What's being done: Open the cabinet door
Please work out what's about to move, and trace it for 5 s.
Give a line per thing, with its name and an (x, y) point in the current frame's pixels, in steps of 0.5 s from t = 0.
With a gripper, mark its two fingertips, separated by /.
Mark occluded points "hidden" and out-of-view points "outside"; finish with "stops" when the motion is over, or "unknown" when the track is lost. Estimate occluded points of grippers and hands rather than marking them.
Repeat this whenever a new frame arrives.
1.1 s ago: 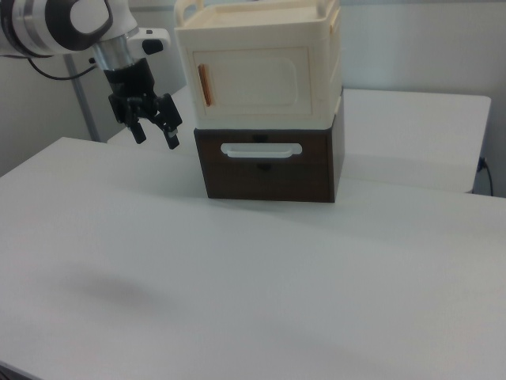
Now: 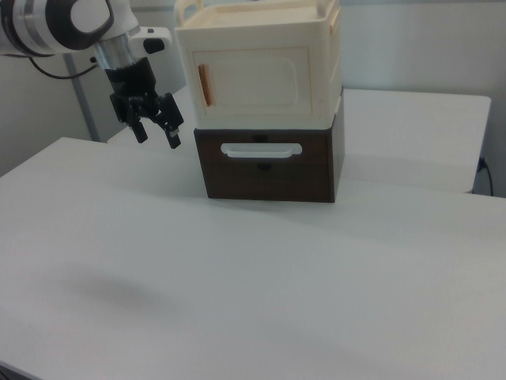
gripper: (176, 145)/(146, 141) (186, 134)/(152, 136) (193, 79)/(173, 80) (200, 52)/(180, 50) (210, 70)/(191, 69) (208, 70)/(196, 69) (206, 71)/(199, 71) (205, 72)/(200, 71) (205, 72)/(200, 72) (203, 75)/(198, 75) (207, 77)/(198, 76)

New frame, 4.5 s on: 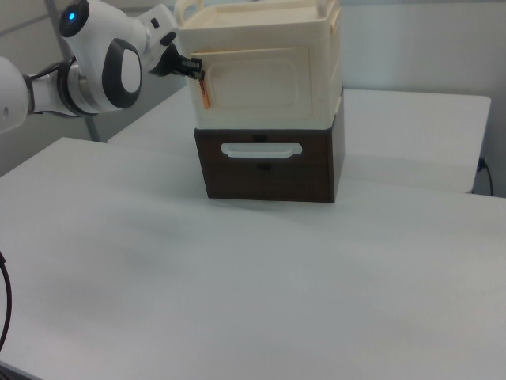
cream cabinet door with copper handle: (253, 84) (254, 85) (256, 87) (262, 91) (264, 93) (267, 96) (272, 99) (284, 102) (296, 105) (306, 106) (316, 107)
gripper: (203, 75)/(198, 75) (207, 77)/(198, 76) (221, 83)/(199, 81) (229, 96)/(205, 93) (234, 117)/(209, 113) (219, 101)/(194, 96) (218, 101)/(198, 90) (245, 110)/(224, 98) (259, 120)/(236, 108) (228, 142)/(205, 132) (164, 142)/(138, 133)

